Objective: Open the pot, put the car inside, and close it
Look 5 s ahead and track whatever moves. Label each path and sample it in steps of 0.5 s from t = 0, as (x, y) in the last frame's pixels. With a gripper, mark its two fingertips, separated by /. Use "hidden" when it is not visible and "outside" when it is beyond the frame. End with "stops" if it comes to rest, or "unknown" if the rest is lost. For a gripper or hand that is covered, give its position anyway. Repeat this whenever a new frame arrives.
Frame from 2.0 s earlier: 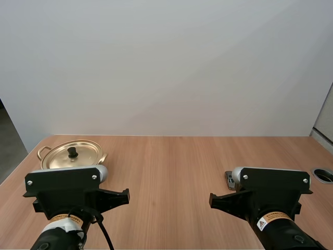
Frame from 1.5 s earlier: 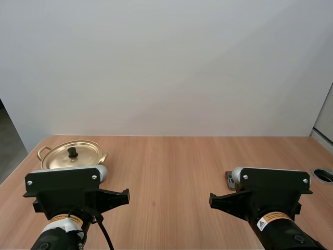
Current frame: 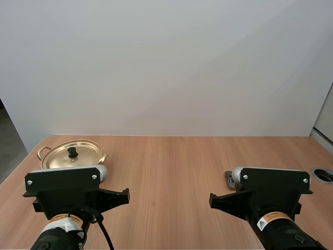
gold pot lid with black knob: (71, 158) (71, 158) (71, 158) (71, 158) (71, 158) (71, 158) (71, 158) (70, 143) (67, 111) (69, 33) (67, 0)
robot's left gripper: (96, 177)/(96, 177) (83, 148)/(83, 148) (68, 126)/(68, 126) (78, 118)/(78, 118) (41, 86)/(41, 86) (42, 105)/(62, 111) (57, 150)/(78, 155) (61, 150)/(79, 155) (64, 128)/(73, 131) (57, 7)/(72, 11) outside
robot's right gripper: (239, 183)/(239, 183) (253, 164)/(253, 164) (290, 136)/(290, 136) (275, 147)/(275, 147) (268, 155)/(268, 155) (267, 158)/(267, 158) (266, 159)/(266, 159) (266, 159)/(266, 159) (268, 156)/(268, 156) (256, 144)/(256, 144) (236, 146)/(257, 138)

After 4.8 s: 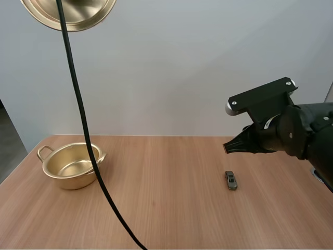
dark gray toy car: (231, 180) (231, 180) (229, 180) (226, 176) (222, 172) (222, 169) (222, 168) (222, 168) (225, 172) (226, 174) (216, 159)
robot's right gripper: (247, 137)/(259, 134) (229, 154)/(249, 149) (221, 191)/(238, 188) (220, 187)/(237, 183) (216, 177)/(231, 173) (208, 162)/(225, 160) (214, 161)/(230, 160) (212, 161)/(233, 161) (211, 166)/(231, 168) (212, 169)/(231, 169) (218, 171)/(228, 171)

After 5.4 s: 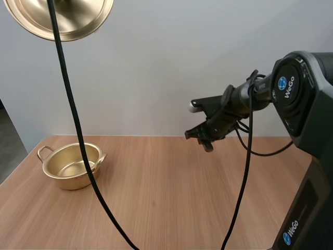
gold pot lid with black knob: (58, 0) (44, 0) (30, 0) (16, 0) (15, 0) (33, 76) (57, 127) (70, 153) (71, 159) stops
dark gray toy car: (206, 143) (164, 153) (122, 163) (80, 173) (82, 174) (86, 165) (86, 166) (86, 166) hidden hidden hidden
robot's left gripper: outside outside outside outside outside (17, 70)/(33, 75) (58, 132)/(69, 134) (64, 148)/(73, 150) (59, 149)/(81, 152) (56, 100)/(85, 102) (62, 103)/(95, 106)
robot's right gripper: (196, 140)/(206, 138) (116, 124)/(124, 121) (63, 147)/(72, 141) (67, 161)/(75, 153) (67, 161)/(78, 149) (122, 98)/(122, 98) (185, 60)/(185, 60) (190, 58)/(190, 58) (190, 58)/(190, 58) (223, 45)/(223, 45) (242, 84)/(242, 84)

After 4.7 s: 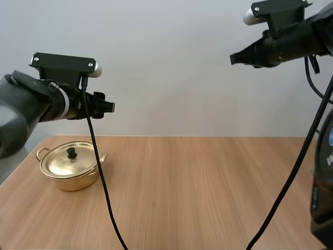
robot's left gripper: (70, 99)/(100, 103) (64, 87)/(101, 92) (90, 71)/(133, 80) (89, 127)/(124, 134) (56, 154)/(92, 151) (37, 164)/(75, 154) stops
robot's right gripper: (246, 55)/(246, 55) (221, 103)/(221, 103) (224, 107)/(224, 107) (236, 103)/(236, 103) (217, 134)/(217, 134) (219, 152)/(219, 152) (210, 152)/(210, 152) (237, 154)/(237, 154) (261, 155)/(261, 155) (229, 174)/(229, 174) (239, 180)/(239, 180)

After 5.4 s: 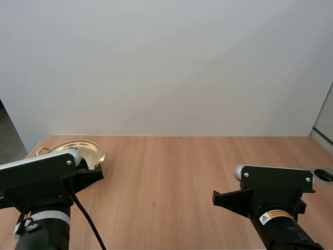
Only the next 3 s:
robot's left gripper: (37, 163)/(75, 153) (70, 148)/(105, 149) (41, 124)/(83, 121) (42, 123)/(85, 122) (81, 156)/(114, 158) (112, 175)/(112, 175) (98, 177)/(98, 177)

